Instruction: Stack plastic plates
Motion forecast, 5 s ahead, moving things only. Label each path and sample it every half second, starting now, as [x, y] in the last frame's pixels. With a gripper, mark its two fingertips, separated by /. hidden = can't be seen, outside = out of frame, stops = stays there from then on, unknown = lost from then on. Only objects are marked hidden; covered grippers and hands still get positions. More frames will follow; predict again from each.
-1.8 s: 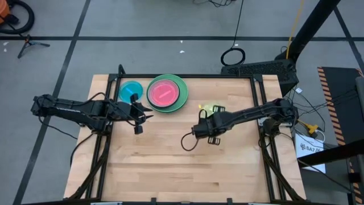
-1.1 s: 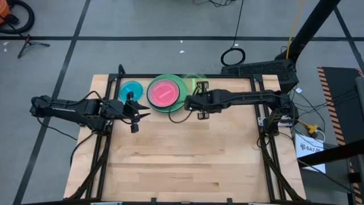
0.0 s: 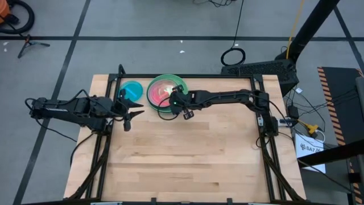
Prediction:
robot's left gripper: [143, 106]/[144, 111] [143, 106]/[144, 111] [143, 106]/[144, 111] [144, 107]/[145, 111] [144, 106]/[146, 109] [136, 99]/[139, 102] [136, 95]/[138, 98] [136, 94]/[137, 97] [136, 100]/[138, 103] stops
robot's right gripper: [178, 101]/[178, 101] [175, 100]/[175, 98] [172, 97]/[171, 93] [179, 104]/[179, 101] [187, 118]/[187, 115] [192, 106]/[191, 102] [195, 106]/[195, 102] stops

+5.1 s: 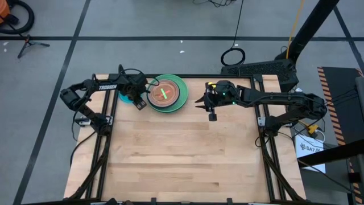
small translucent blue plate: [131, 92] [130, 92] [130, 92] [127, 92] [136, 89] [144, 87] [158, 86] [162, 85] [163, 87] [163, 91] [163, 92]
robot's left gripper: [135, 100]/[138, 103] [136, 101]/[137, 102] [135, 101]/[135, 101] [133, 100]/[133, 100] [135, 96]/[135, 96] [145, 95]/[145, 95] [157, 98]/[157, 98] [159, 97]/[159, 97] [161, 97]/[161, 98] [161, 97]/[162, 99] [158, 98]/[160, 102]

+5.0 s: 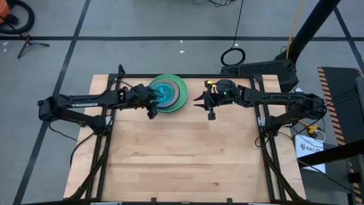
robot's left gripper: [158, 98]/[160, 102] [151, 110]/[152, 116] [146, 117]/[146, 122] [138, 114]/[138, 120] [140, 117]/[140, 122] stops
robot's right gripper: [194, 104]/[193, 100] [200, 115]/[200, 111] [211, 117]/[211, 114] [221, 114]/[221, 111] [224, 117]/[224, 113] [226, 118]/[226, 115] stops

